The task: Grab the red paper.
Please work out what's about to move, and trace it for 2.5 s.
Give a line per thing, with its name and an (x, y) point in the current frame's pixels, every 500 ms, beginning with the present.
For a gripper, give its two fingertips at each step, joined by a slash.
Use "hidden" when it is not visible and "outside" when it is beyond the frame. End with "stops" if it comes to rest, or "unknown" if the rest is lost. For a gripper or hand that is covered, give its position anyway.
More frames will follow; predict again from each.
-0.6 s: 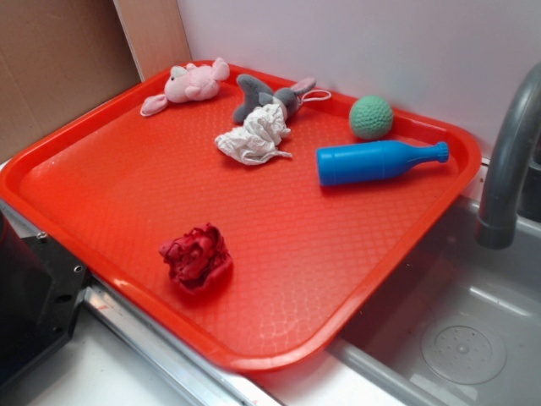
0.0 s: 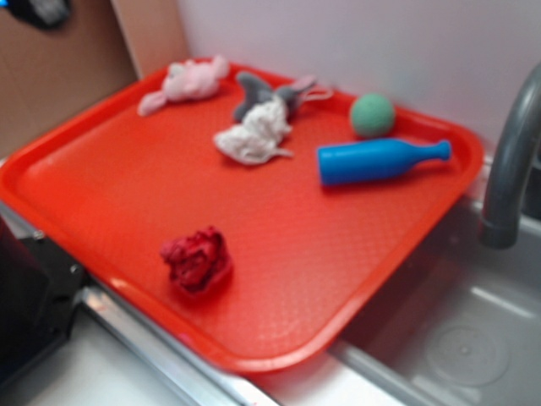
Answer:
crumpled red paper: (197, 258) (197, 258) (201, 261) (217, 266) (224, 266) (181, 213)
robot's right gripper: (27, 18)/(66, 40) (150, 176)/(180, 219) (187, 232)/(212, 279) (211, 251)/(233, 298) (228, 257)/(247, 291) (192, 227)/(214, 255)

